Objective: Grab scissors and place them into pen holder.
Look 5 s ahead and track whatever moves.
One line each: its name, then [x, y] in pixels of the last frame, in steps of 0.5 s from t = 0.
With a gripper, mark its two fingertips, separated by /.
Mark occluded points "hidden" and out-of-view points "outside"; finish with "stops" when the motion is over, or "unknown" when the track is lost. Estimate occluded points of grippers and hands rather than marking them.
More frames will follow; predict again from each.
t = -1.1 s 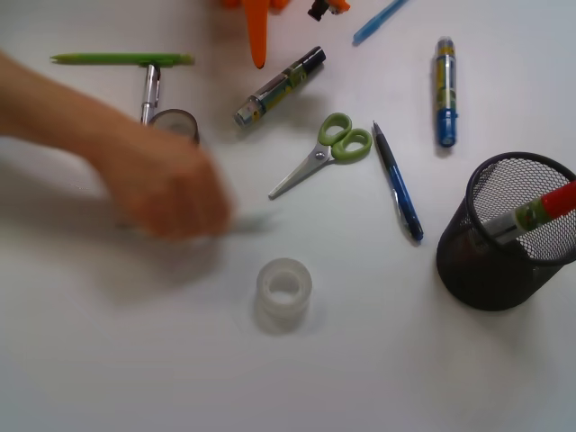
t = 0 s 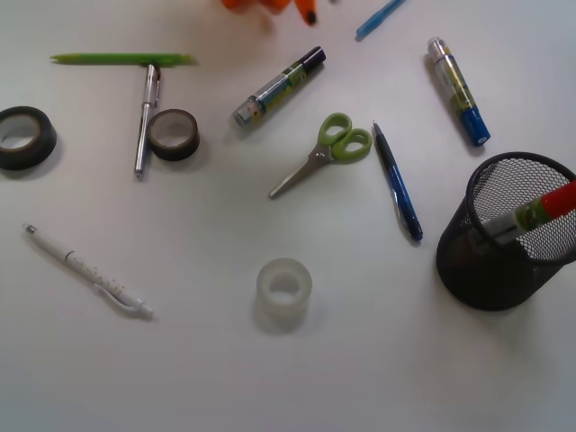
green-handled scissors: [328, 153] [328, 153] [328, 153] [326, 151] [324, 150] [321, 145] [314, 128] [376, 51] [470, 45] [557, 113] [542, 130]
orange gripper: [311, 23]/[311, 19] [387, 116]/[368, 88] [355, 114]/[348, 102] [353, 126]/[346, 112] [352, 138]/[344, 122] [349, 145]/[341, 128] [340, 131]/[336, 118] outside outside outside [550, 95]/[573, 76]

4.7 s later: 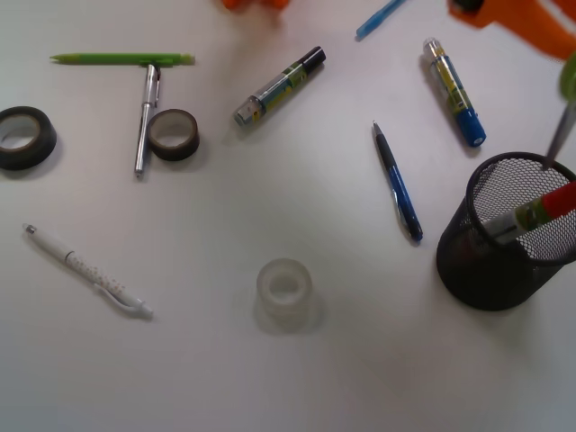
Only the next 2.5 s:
green-handled scissors: [571, 98] [523, 151] [525, 228] stops
orange gripper: [574, 68]/[574, 59] [532, 113]/[571, 87] [475, 88]/[553, 83] [254, 67]/[254, 63] [264, 29]/[264, 25] [280, 64]/[280, 60]

